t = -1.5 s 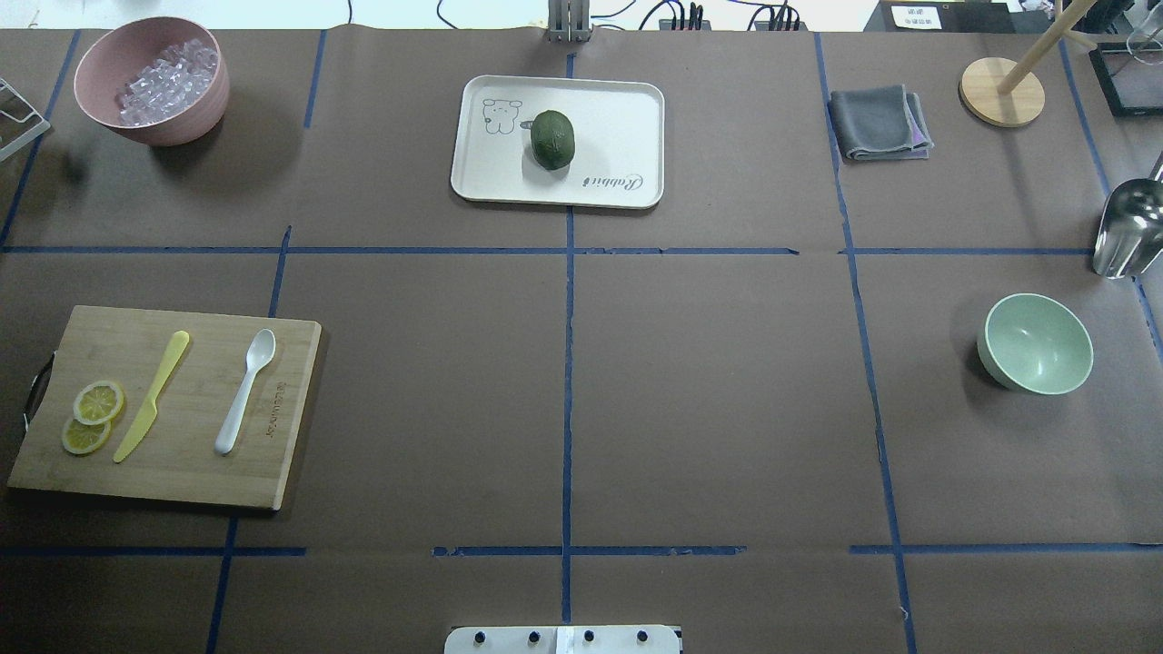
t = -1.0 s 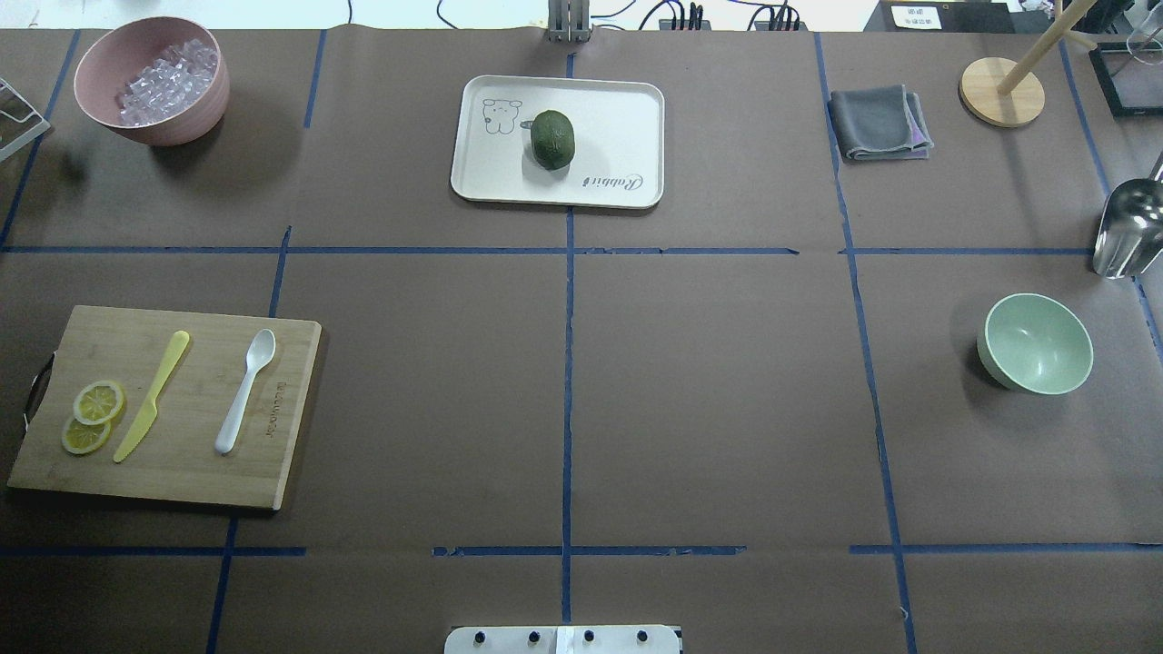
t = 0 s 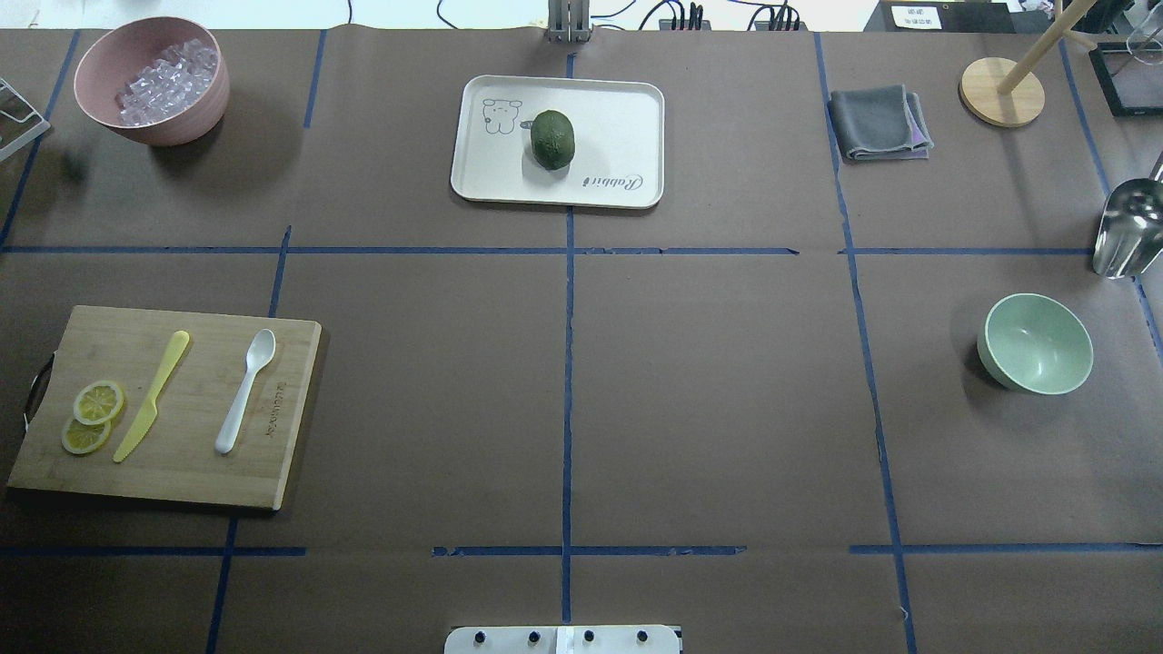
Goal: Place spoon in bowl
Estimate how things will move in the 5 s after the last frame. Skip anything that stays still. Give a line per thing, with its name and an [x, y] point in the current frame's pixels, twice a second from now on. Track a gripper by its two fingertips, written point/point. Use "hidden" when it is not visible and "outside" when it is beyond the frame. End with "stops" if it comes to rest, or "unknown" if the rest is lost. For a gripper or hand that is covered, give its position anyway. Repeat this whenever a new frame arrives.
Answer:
light green bowl: [1036, 343] [1036, 343] [1036, 343] [1036, 343] [1030, 342] [987, 291] [827, 269] [658, 311] [573, 336] [567, 345] [561, 354]
robot's right gripper: outside [1130, 262]/outside [1064, 309]/[1130, 313] [1047, 337]/[1108, 340] [1061, 343]/[1082, 344] [1046, 311]/[1049, 312] [829, 280]/[832, 282] [655, 329]/[659, 331] [613, 361]/[616, 362] [590, 355]/[626, 366] [630, 299]/[703, 317]

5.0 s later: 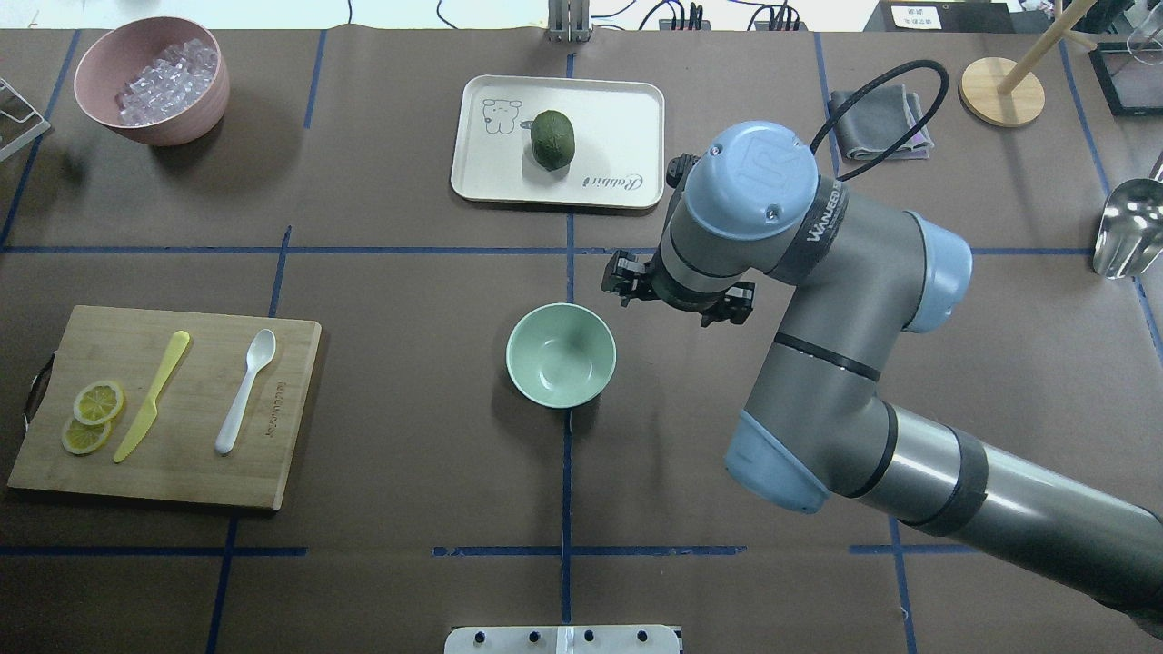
robot's left gripper: outside [62, 277]/[141, 271] [170, 353]/[244, 345] [195, 390]/[268, 384] [209, 392]/[280, 387] [214, 391]/[281, 386] [215, 393]/[277, 388] [219, 393]/[272, 389] [228, 392]/[265, 390] stops
robot's right gripper: [629, 300]/[701, 318] [764, 246]/[846, 248] [857, 217]/[942, 216] [874, 212]/[959, 211] stops

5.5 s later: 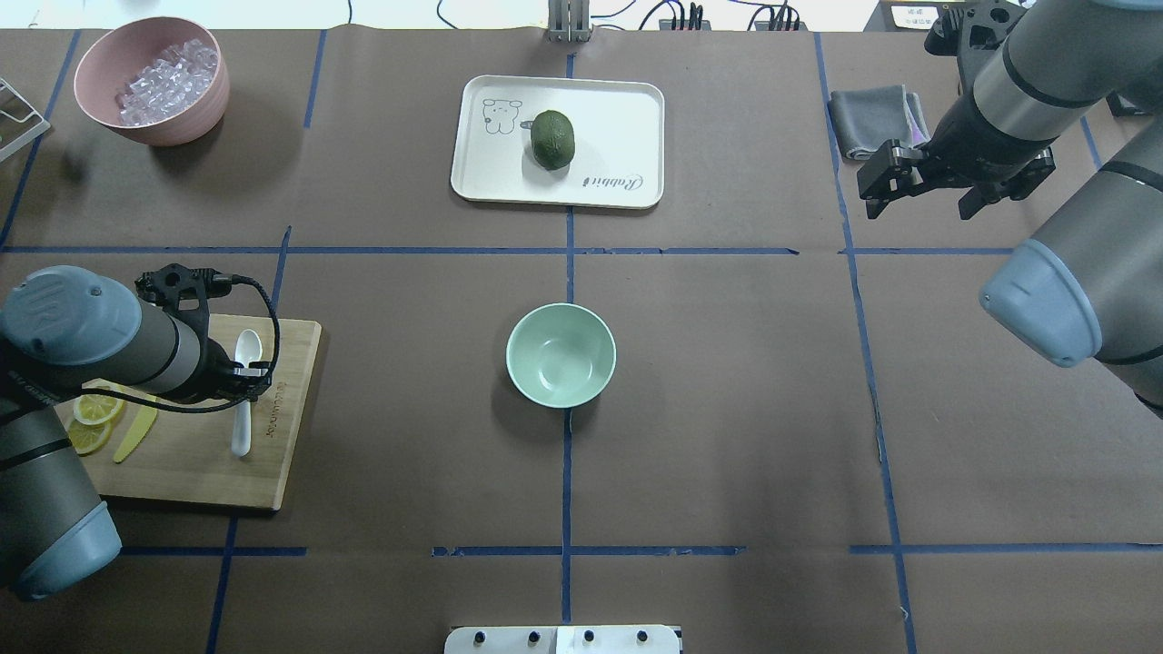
white plastic spoon: [244, 391] [301, 373] [358, 355] [445, 376] [506, 388] [550, 390] [565, 386] stops
robot's left gripper: [240, 392]/[252, 391] [247, 386]/[259, 386] [339, 360]/[352, 357] [466, 384]/[479, 379] [537, 390]/[550, 386] [554, 382]/[566, 379] [552, 380]/[567, 375] [517, 360]/[583, 340] [355, 285]/[434, 277] [96, 213]/[180, 223] outside
robot's right gripper: [872, 212]/[957, 212] [873, 212]/[958, 211] [879, 209]/[965, 208] [931, 206]/[1016, 203] [1053, 207]/[1137, 195] [1121, 204]/outside [1126, 204]/outside [1128, 206]/outside outside outside outside

